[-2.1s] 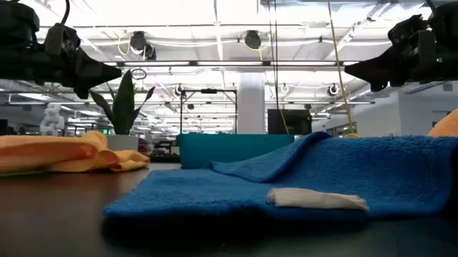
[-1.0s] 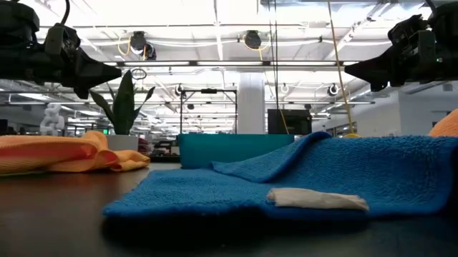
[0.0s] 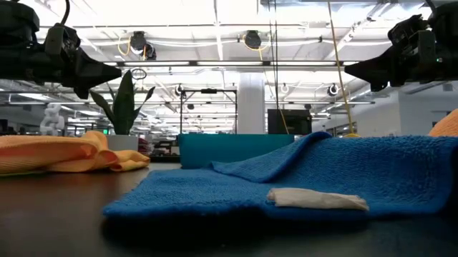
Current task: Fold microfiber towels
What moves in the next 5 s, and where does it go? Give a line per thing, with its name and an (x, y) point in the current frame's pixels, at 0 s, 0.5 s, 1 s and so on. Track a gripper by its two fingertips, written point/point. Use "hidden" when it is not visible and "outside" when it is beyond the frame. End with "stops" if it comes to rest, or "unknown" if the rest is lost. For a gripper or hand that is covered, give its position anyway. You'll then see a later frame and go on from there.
left gripper: (121, 74)/(121, 71) (121, 74)/(121, 71) (121, 74)/(121, 71) (121, 74)/(121, 71) (121, 69)/(121, 66) (125, 67)/(125, 64) (135, 89)/(135, 86) (150, 111)/(150, 108) (166, 155)/(170, 153) (160, 169)/(165, 167) (170, 168)/(180, 163)

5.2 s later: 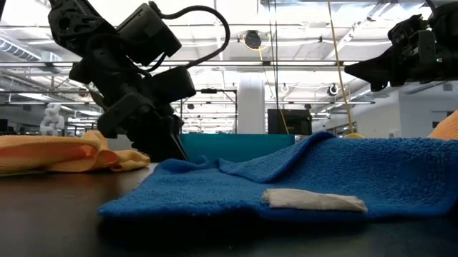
blue microfiber towel: (303, 179) (291, 178) (286, 175) (282, 173) (281, 172) (274, 168) (254, 158) (245, 152) (241, 151) stops
left gripper: (175, 166)/(188, 161) (182, 156)/(186, 154) (187, 151)/(190, 149) (193, 145)/(196, 142) (198, 140)/(201, 137) (203, 126)/(206, 124) (215, 92)/(218, 89) (221, 80)/(224, 77) stops
right gripper: (344, 70)/(345, 68) (344, 70)/(345, 68) (345, 61)/(345, 59) (346, 48)/(347, 45) (341, 31)/(341, 28) (319, 29)/(319, 26) (289, 49)/(289, 45) (257, 79)/(257, 75) (244, 130)/(239, 119) (253, 146)/(245, 133) (262, 152)/(254, 139)

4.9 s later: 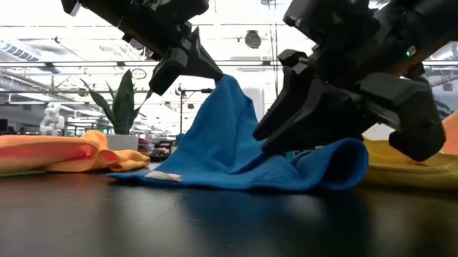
blue microfiber towel: (240, 151) (235, 151) (245, 139) (252, 117) (240, 99) (225, 124) (233, 152) (229, 161) (228, 164) (229, 166) (230, 167)
left gripper: (220, 79)/(223, 76) (220, 79)/(223, 76) (206, 62)/(209, 59) (197, 52)/(200, 49) outside outside (140, 115)/(143, 113) (140, 122)/(144, 119) stops
right gripper: (263, 150)/(254, 136) (258, 159)/(255, 149) (266, 95)/(263, 88) (270, 56)/(268, 51) outside outside (307, 98)/(308, 93) (308, 78)/(313, 68) (357, 120)/(342, 81) (402, 155)/(387, 130) (347, 128)/(344, 125)

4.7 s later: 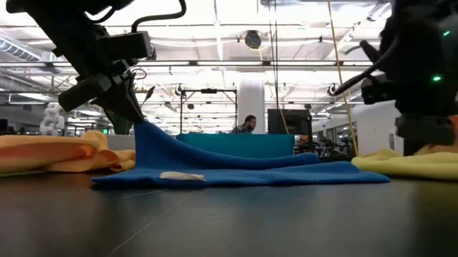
orange microfiber towel: (442, 146) (432, 145) stops
right gripper: (411, 157)/(405, 153) (305, 109)/(303, 106) (285, 148)/(280, 145) (278, 163)/(272, 160) (275, 153)/(271, 150) (274, 150)/(270, 147) (275, 156)/(270, 152) (275, 162)/(269, 156) (271, 162)/(264, 155) (266, 159)/(258, 152) (261, 158)/(257, 153)

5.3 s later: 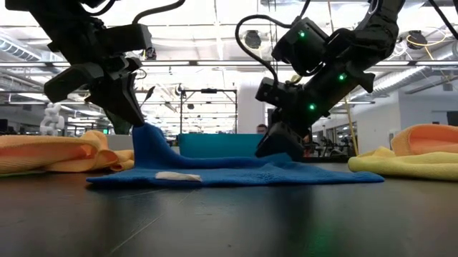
blue microfiber towel: (228, 168) (228, 168) (228, 168) (229, 167) (238, 158) (251, 148) (262, 142) (268, 145) (272, 151) (275, 157) (272, 168)
left gripper: (140, 126)/(144, 124) (140, 127)/(144, 124) (140, 127)/(144, 125) (140, 128)/(143, 125) (146, 125)/(149, 122) (158, 117)/(161, 114) (167, 108)/(170, 106) (161, 120)/(165, 117) (152, 139)/(157, 135) (140, 146)/(147, 141) (131, 145)/(146, 137)
right gripper: (259, 158)/(255, 154) (270, 162)/(266, 159) (266, 159)/(262, 156) (261, 157)/(258, 153) (281, 131)/(278, 128) (299, 102)/(298, 98) (311, 87)/(310, 83) (329, 95)/(328, 91) (352, 111)/(350, 105) (376, 120)/(371, 115) (391, 124)/(371, 129)

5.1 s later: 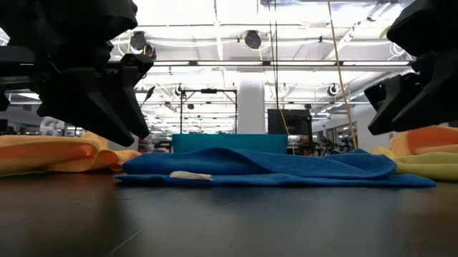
left gripper: (129, 144)/(145, 136) (140, 153)/(150, 146) (126, 171)/(137, 163) (125, 165)/(138, 160) (128, 165)/(140, 160) (132, 169)/(143, 161) (135, 169)/(144, 163) (139, 168)/(145, 165) (136, 166)/(142, 162) (132, 165)/(140, 161) (126, 170)/(140, 164)
right gripper: (394, 125)/(371, 131) (393, 123)/(368, 127) (386, 146)/(359, 142) (388, 149)/(361, 144) (392, 160)/(365, 154) (396, 176)/(368, 167) (395, 171)/(367, 163) (396, 163)/(368, 156) (401, 172)/(372, 164) (402, 178)/(375, 170) (399, 175)/(374, 169)

